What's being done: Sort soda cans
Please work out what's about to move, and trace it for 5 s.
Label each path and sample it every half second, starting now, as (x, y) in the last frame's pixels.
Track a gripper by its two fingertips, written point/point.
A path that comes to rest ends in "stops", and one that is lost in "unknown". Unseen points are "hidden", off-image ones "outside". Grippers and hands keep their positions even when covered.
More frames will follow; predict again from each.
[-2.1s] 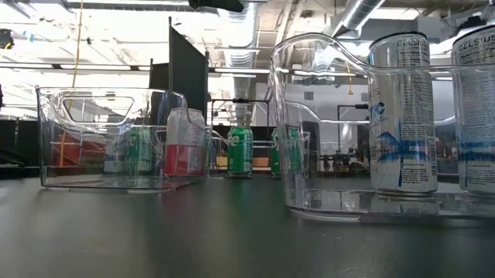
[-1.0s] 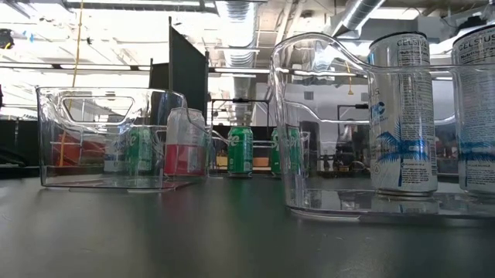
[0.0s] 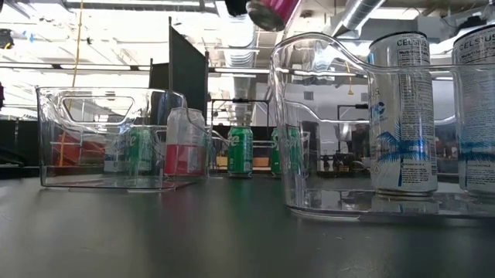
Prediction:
pink and white Spindrift can: (281, 0) (282, 6) (283, 11) (284, 12) (284, 11) (284, 10) stops
left gripper: (267, 0)/(261, 0) (283, 1)/(271, 7) (290, 5)/(277, 13) (287, 8)/(277, 16) (288, 6)/(278, 14) (290, 3)/(278, 12) (291, 2)/(279, 11) (292, 3)/(279, 11) (293, 3)/(280, 11) (293, 3)/(280, 11) (289, 7)/(277, 19)

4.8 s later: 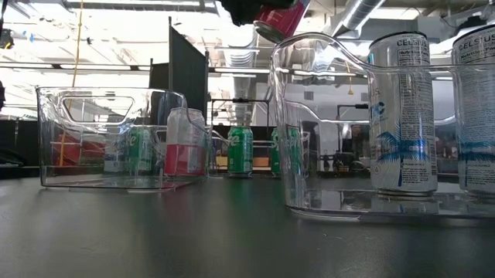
pink and white Spindrift can: (286, 8) (285, 6) (284, 6) (280, 3) (279, 2) (279, 3) (277, 7) (268, 10) (232, 5) (172, 23) (163, 46)
left gripper: (293, 3)/(280, 11) (284, 13)/(272, 32) (279, 5)/(272, 19) (293, 17)/(283, 31) (295, 8)/(282, 17) (294, 11)/(281, 19) (291, 18)/(278, 24) (281, 22)/(269, 27) (248, 13)/(238, 21) (186, 33)/(182, 46) (176, 61)/(178, 73)

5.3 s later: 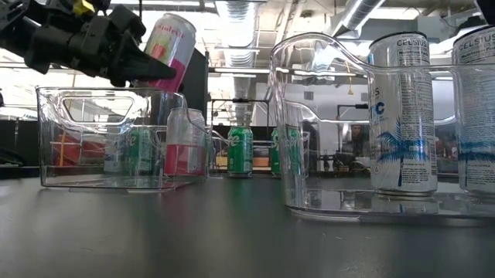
pink and white Spindrift can: (166, 55) (172, 63) (169, 75) (165, 88) (167, 88) (170, 84) (170, 78) (164, 69) (159, 59) (149, 56) (147, 59)
left gripper: (176, 74)/(173, 80) (183, 83)/(177, 87) (178, 98)/(172, 99) (173, 113)/(167, 111) (173, 111)/(168, 110) (175, 106)/(170, 106) (176, 98)/(171, 100) (175, 87)/(170, 91) (173, 76)/(169, 82) (163, 73)/(160, 79) (161, 77)/(158, 82)
right gripper: outside (177, 19)/(182, 24) (174, 32)/(179, 36) (171, 45)/(175, 48) (174, 44)/(178, 48) (178, 41)/(183, 44) (183, 37)/(188, 40) (189, 34)/(192, 37) (195, 30)/(197, 34) (181, 29)/(185, 36) (176, 15)/(188, 36)

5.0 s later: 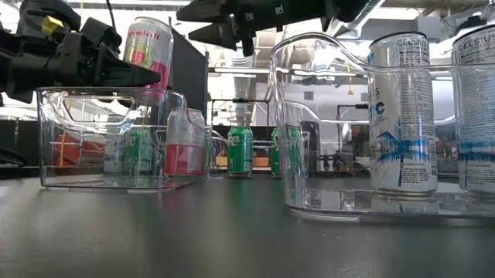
pink and white Spindrift can: (147, 59) (146, 57) (147, 59) (145, 56) (146, 58) (147, 60) (151, 78) (153, 79) (162, 105) (170, 123) (171, 123)
clear plastic bin: (122, 139) (122, 139) (122, 139) (122, 139) (122, 139) (122, 139) (122, 139) (122, 139) (129, 139) (133, 138) (133, 138)
left gripper: (161, 77)/(158, 82) (161, 76)/(158, 81) (161, 78)/(158, 83) (159, 76)/(157, 80) (159, 78)/(157, 82) (159, 80)/(157, 84) (155, 77)/(153, 84) (140, 71)/(147, 81) (130, 53)/(145, 69) (136, 55)/(150, 72) (153, 72)/(161, 80)
right gripper: (176, 15)/(188, 36) (175, 8)/(187, 27) (177, 12)/(183, 24) (155, 19)/(165, 42) (140, 27)/(154, 46) (125, 36)/(143, 51) (122, 59)/(141, 68) (123, 59)/(142, 69) (133, 87)/(151, 95) (142, 106)/(159, 113) (144, 107)/(161, 114)

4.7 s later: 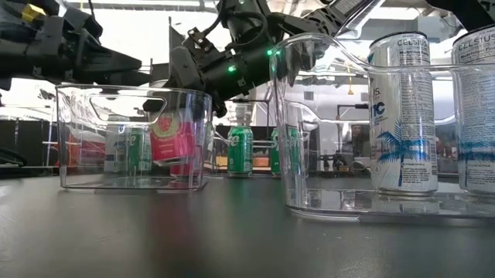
pink and white Spindrift can: (171, 123) (172, 124) (175, 130) (174, 135) (173, 140) stops
left gripper: (142, 64)/(153, 78) (161, 77)/(167, 81) (175, 85)/(181, 90) (178, 88)/(184, 92) (182, 91)/(187, 94) (190, 87)/(193, 90) (190, 62)/(192, 61) (169, 59)/(180, 58) (149, 67)/(167, 68) (136, 84)/(155, 86) (123, 101)/(143, 103)
right gripper: (143, 106)/(160, 113) (144, 107)/(161, 114) (145, 117)/(164, 122) (148, 92)/(166, 102) (150, 66)/(167, 81) (182, 21)/(196, 36) (207, 2)/(223, 6) outside outside outside (289, 11)/(292, 14)

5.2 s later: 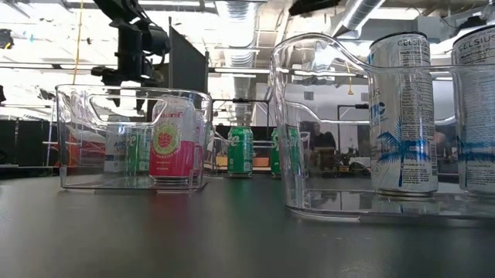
left gripper: (118, 107)/(138, 110) (114, 111)/(135, 115) (113, 115)/(134, 120) (111, 113)/(133, 119) (109, 113)/(134, 119) (108, 113)/(135, 120) (108, 117)/(138, 121) stops
right gripper: (289, 11)/(292, 14) (289, 20)/(292, 23) (289, 32)/(293, 35) (286, 37)/(292, 39) (288, 44)/(297, 46) (289, 51)/(302, 53) stops

